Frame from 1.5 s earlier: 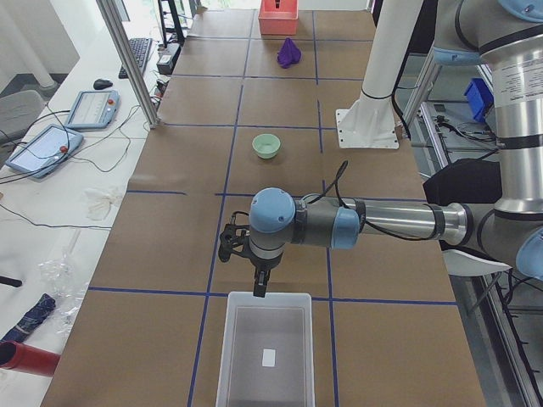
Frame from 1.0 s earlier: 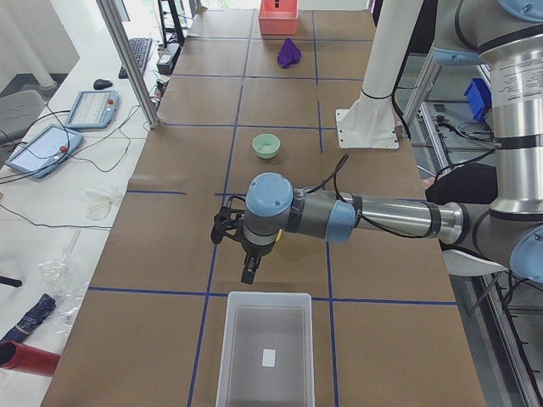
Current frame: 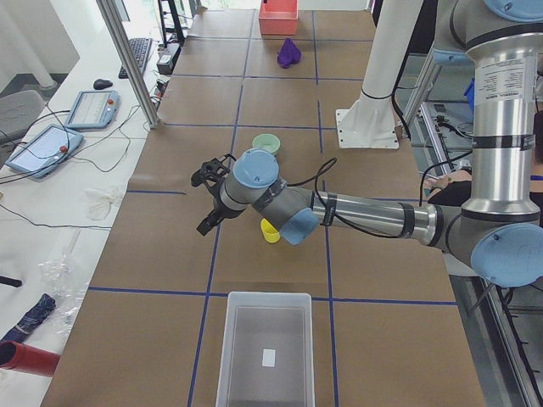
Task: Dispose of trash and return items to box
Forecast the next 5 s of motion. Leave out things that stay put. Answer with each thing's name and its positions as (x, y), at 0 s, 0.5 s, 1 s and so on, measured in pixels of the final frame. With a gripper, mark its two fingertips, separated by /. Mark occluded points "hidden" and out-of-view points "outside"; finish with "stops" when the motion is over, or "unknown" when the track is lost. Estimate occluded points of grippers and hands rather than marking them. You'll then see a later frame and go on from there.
yellow cup: (271, 231) (271, 231) (271, 231) (271, 231) (272, 225) (272, 224) (271, 260) (270, 295) (272, 316) (278, 317) (281, 326)
robot's left gripper: (206, 230)/(227, 211) (220, 225)/(239, 206) (247, 238)/(256, 217) (262, 240)/(266, 229) (265, 236)/(266, 235) (271, 228)/(271, 227) (263, 251)/(263, 250) (262, 305)/(262, 305) (265, 323)/(266, 323) (274, 323)/(274, 323) (278, 320)/(278, 318)

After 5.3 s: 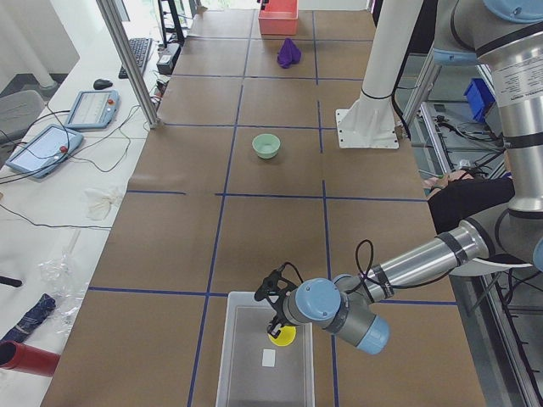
purple cloth: (288, 53) (288, 53) (288, 53) (287, 52) (284, 46) (280, 40) (279, 28) (279, 12) stops
robot's left gripper: (273, 323)/(283, 310) (260, 308)/(274, 292) (236, 286)/(257, 264) (230, 280)/(251, 258) (227, 277)/(249, 255) (227, 276)/(248, 255) (227, 276)/(249, 255) (227, 273)/(248, 252) (224, 257)/(243, 235) (226, 207)/(239, 186) (248, 165)/(253, 145)
robot's right gripper: (264, 13)/(260, 6) (263, 14)/(259, 8) (268, 32)/(263, 27) (286, 46)/(281, 40) (289, 51)/(287, 48) (283, 40)/(282, 40) (275, 8)/(274, 8) outside outside outside (275, 1)/outside

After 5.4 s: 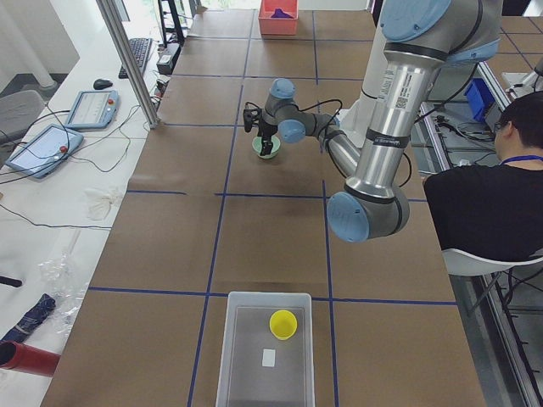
light green bowl: (266, 146) (263, 141) (260, 136) (257, 131) (242, 183) (226, 234) (233, 296) (255, 343) (267, 363) (267, 375) (266, 376)
robot's left gripper: (262, 156)/(260, 139) (268, 160)/(265, 147) (270, 153)/(270, 152) (257, 142)/(257, 141) (222, 150)/(222, 149) (203, 227)/(204, 226) (214, 314)/(214, 313) (246, 361)/(246, 361) (260, 376)/(261, 375) (256, 377)/(262, 369) (231, 345)/(249, 316)

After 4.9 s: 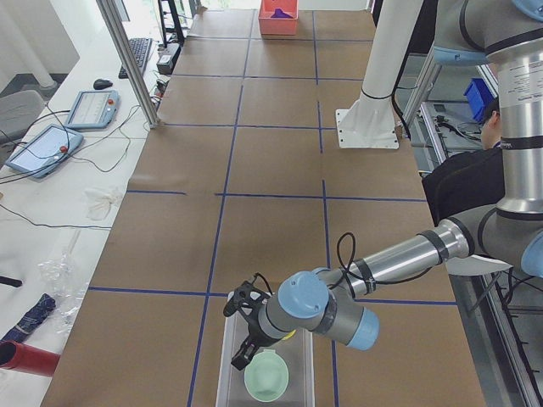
robot's left gripper: (236, 359)/(254, 333) (227, 289)/(243, 262) (244, 287)/(259, 260) (258, 303)/(269, 274) (264, 306)/(273, 276) stops
robot's right gripper: (274, 3)/outside (271, 5)/outside (272, 7)/(269, 1) (278, 11)/(276, 5) (281, 19)/(279, 14) (281, 18)/(279, 12) (284, 12)/(283, 6) stops

